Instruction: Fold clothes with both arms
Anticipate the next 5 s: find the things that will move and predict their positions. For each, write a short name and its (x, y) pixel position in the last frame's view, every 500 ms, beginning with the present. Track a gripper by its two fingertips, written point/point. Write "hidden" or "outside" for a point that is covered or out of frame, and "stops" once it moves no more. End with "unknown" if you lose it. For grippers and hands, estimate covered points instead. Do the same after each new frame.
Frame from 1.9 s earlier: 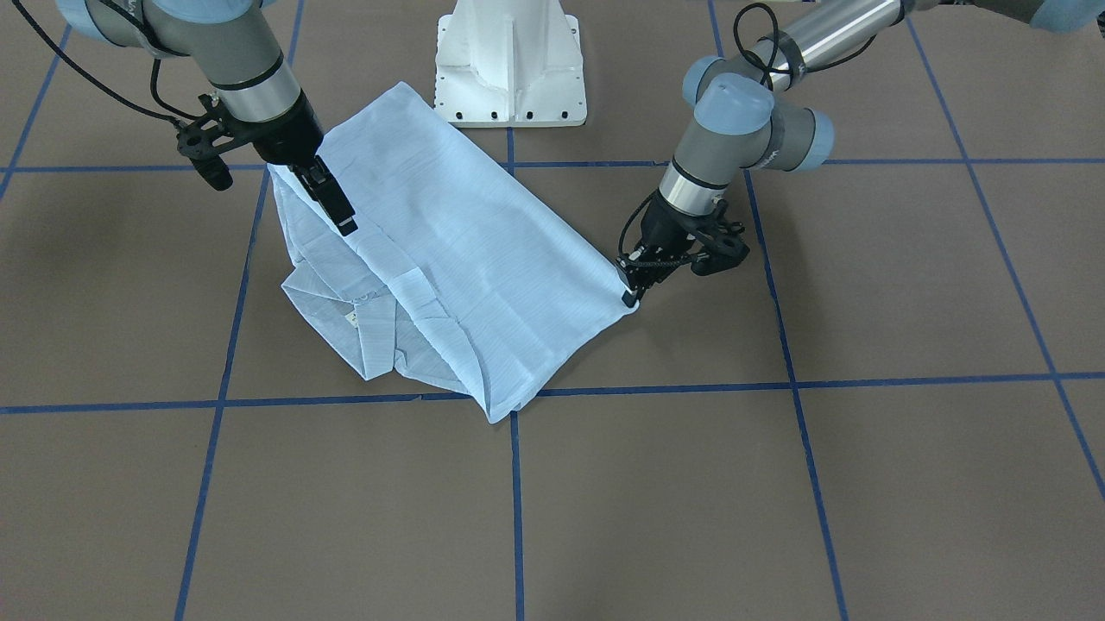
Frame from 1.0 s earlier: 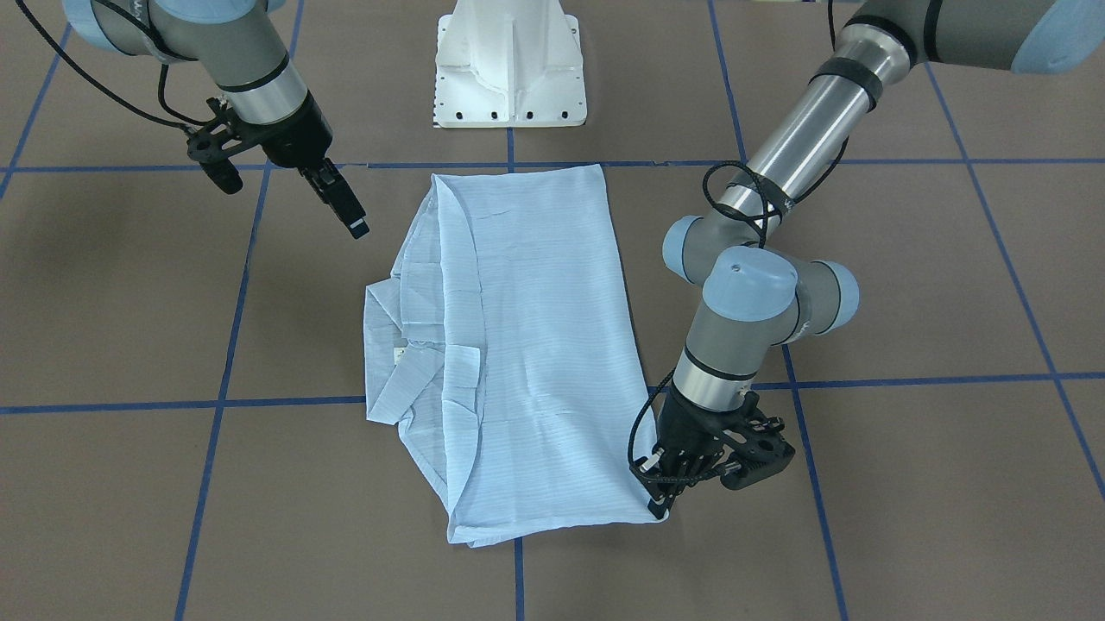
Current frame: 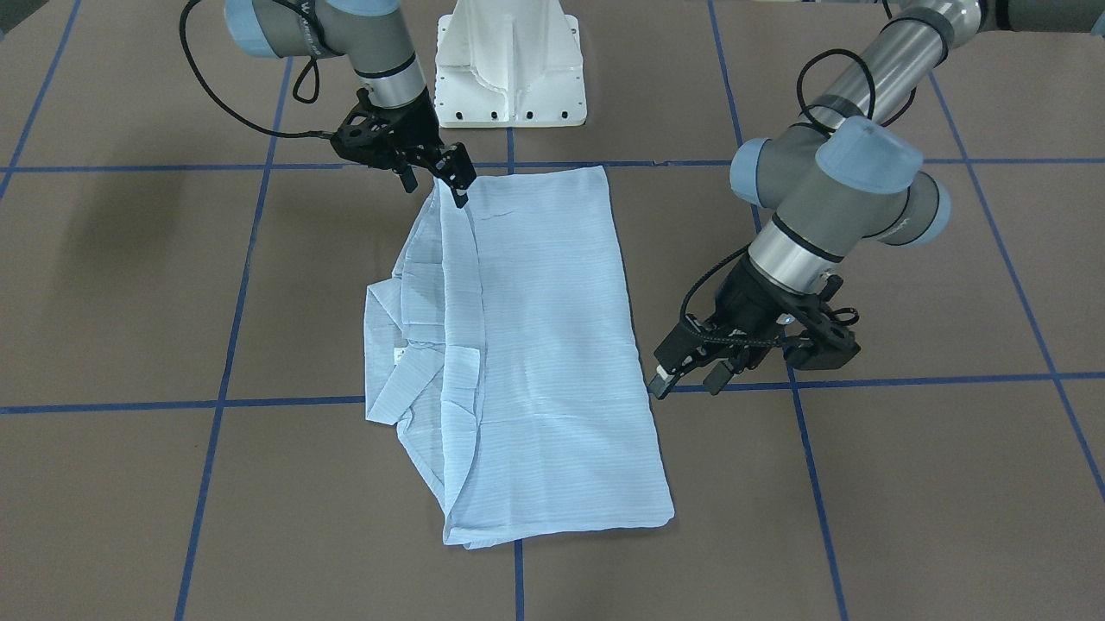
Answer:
robot's left gripper: (705, 393)/(656, 395) (725, 364)/(675, 366) (730, 360)/(681, 362) (729, 358)/(681, 360) (730, 356)/(682, 358) (736, 353)/(688, 355) (766, 334)/(720, 335) (780, 330)/(734, 330) (780, 329)/(734, 330) (779, 329)/(733, 330) (777, 318)/(731, 318)
robot's right gripper: (462, 205)/(416, 192) (482, 187)/(426, 194) (466, 194)/(415, 209) (451, 223)/(400, 239) (357, 222)/(301, 240) (371, 222)/(313, 240) (442, 240)/(386, 256) (465, 262)/(410, 276) (413, 289)/(357, 307) (333, 271)/(272, 291) (377, 253)/(316, 253)

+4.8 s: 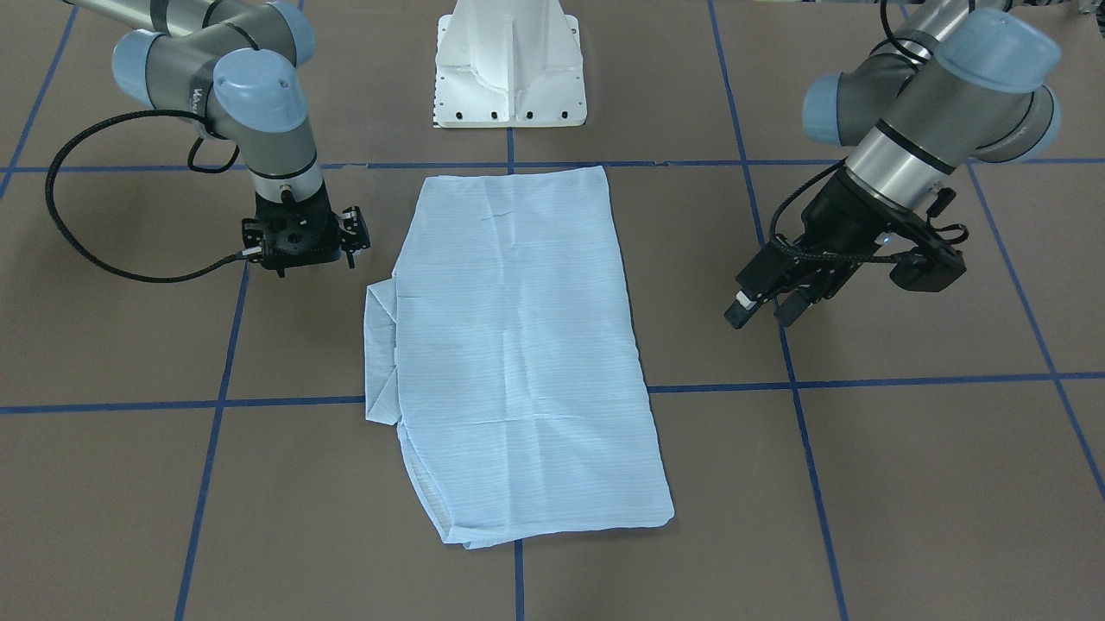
robot's left gripper: (778, 324)/(733, 324) (773, 313)/(727, 312) (774, 313)/(727, 312) (775, 312)/(728, 312) (775, 312)/(728, 310) (775, 311)/(729, 310) (776, 311)/(730, 310) (764, 287)/(720, 289) (674, 204)/(630, 212) (636, 172)/(593, 186) (626, 172)/(587, 188)
robot's right gripper: (348, 265)/(285, 275) (423, 223)/(371, 209) (454, 197)/(425, 169) (460, 194)/(439, 166) (458, 198)/(438, 172) (455, 197)/(444, 184) (452, 198)/(452, 198) (456, 195)/(456, 195) stops

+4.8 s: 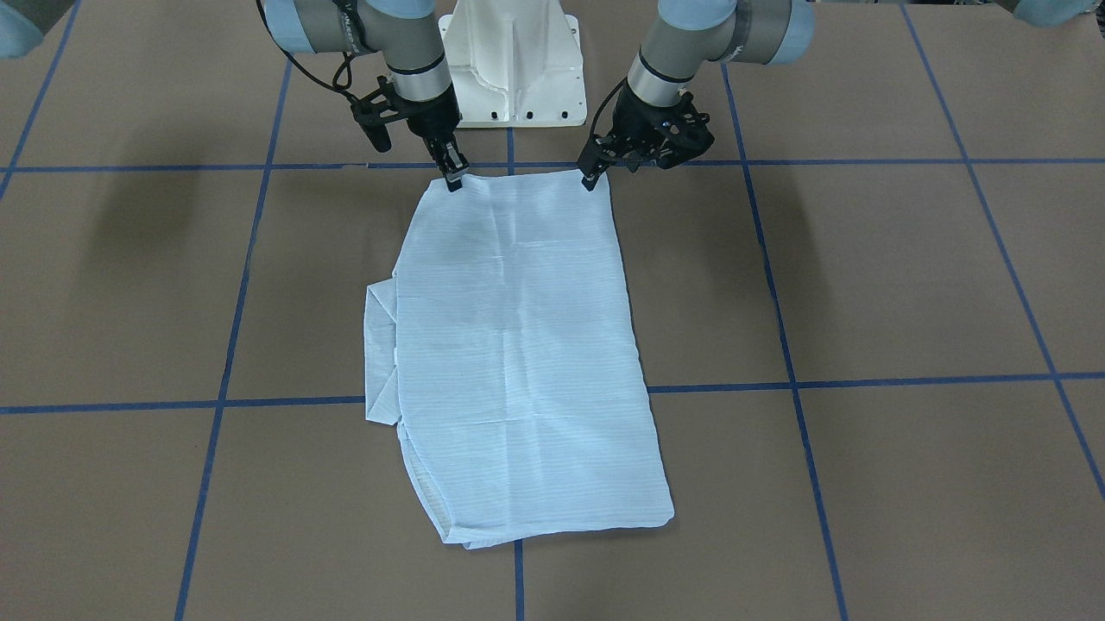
light blue shirt: (516, 361) (516, 361) (516, 361) (516, 361) (515, 356) (510, 324) (506, 300) (506, 297) (509, 319) (512, 345) (514, 368)
robot's left gripper: (627, 173)/(587, 189) (622, 171)/(586, 187) (616, 169)/(582, 184) (611, 172)/(582, 184) (591, 177)/(591, 177) (579, 149)/(579, 149) (570, 97)/(570, 97) (584, 113)/(584, 113) (614, 219)/(614, 219) (629, 350)/(629, 351) (643, 424)/(643, 424)
robot's right gripper: (456, 189)/(455, 189) (455, 189)/(455, 189) (456, 189)/(456, 189) (456, 189)/(456, 189) (457, 188)/(457, 188) (459, 164)/(458, 164) (441, 109)/(441, 109) (424, 136)/(424, 135) (425, 237)/(425, 237) (446, 353)/(446, 353) (451, 427)/(451, 426)

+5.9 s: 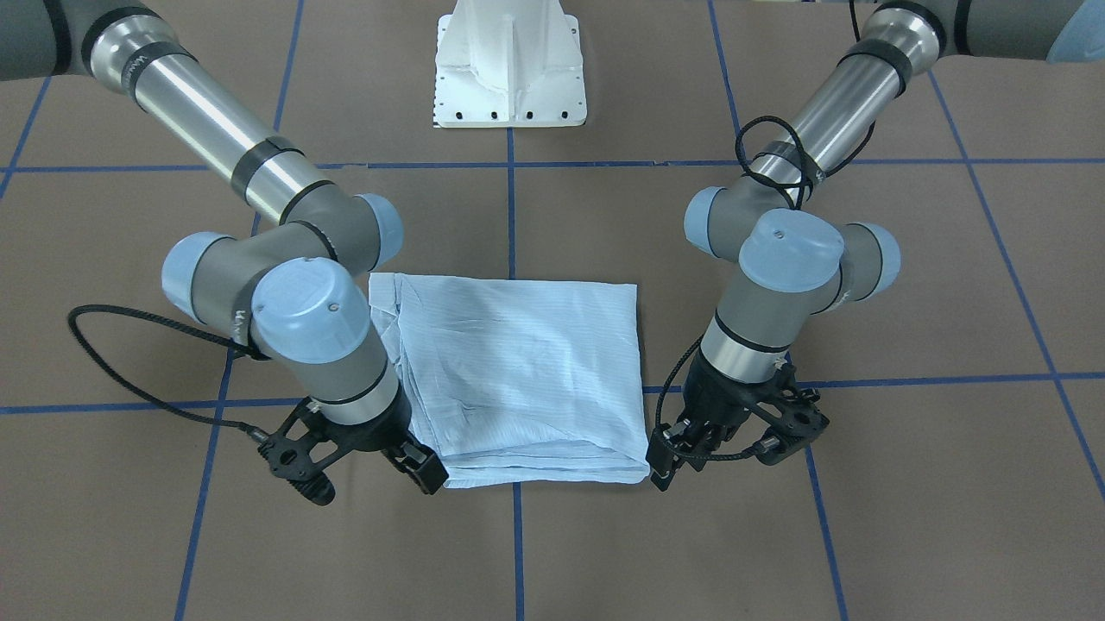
robot's left gripper: (693, 466)/(660, 483) (801, 415)/(760, 415) (1011, 373)/(942, 350) outside/(1068, 280) outside outside outside outside outside stops
robot's right gripper: (429, 483)/(383, 445) (277, 477)/(222, 445) (35, 432)/outside outside outside outside outside outside outside outside outside

